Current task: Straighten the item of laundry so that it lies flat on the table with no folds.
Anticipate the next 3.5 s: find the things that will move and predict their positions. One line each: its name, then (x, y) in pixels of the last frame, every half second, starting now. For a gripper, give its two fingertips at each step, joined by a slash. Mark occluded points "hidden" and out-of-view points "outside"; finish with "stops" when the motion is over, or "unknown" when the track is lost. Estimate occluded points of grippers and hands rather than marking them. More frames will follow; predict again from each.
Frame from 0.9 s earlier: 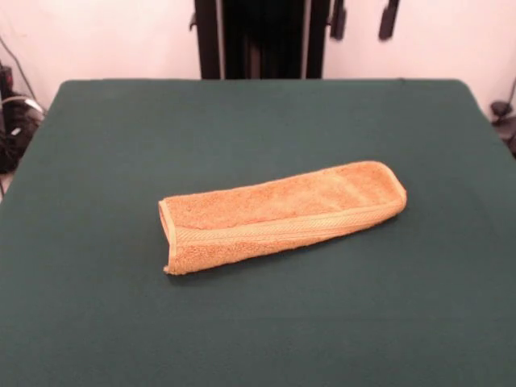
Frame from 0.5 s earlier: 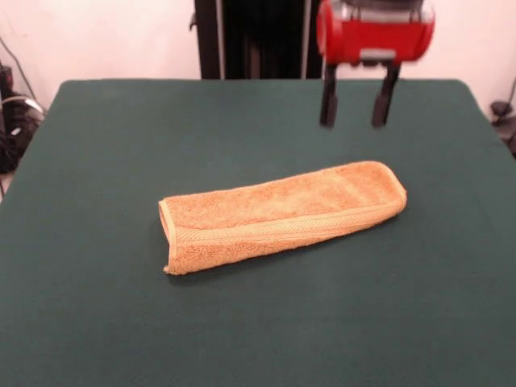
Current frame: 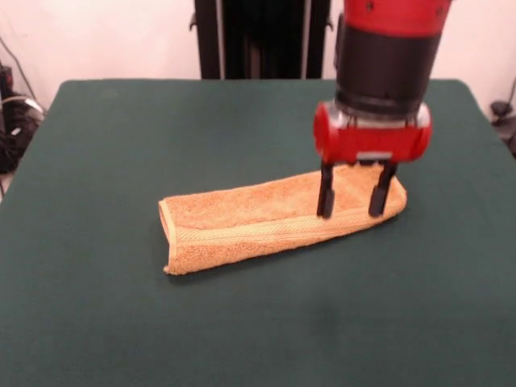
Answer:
gripper: (373, 219)/(335, 220) (368, 249)/(334, 250) (382, 210)/(349, 212) (390, 167)/(357, 169) (394, 173)/(362, 174) (412, 205)/(380, 204) (421, 212)/(390, 211) (421, 217)/(390, 216)

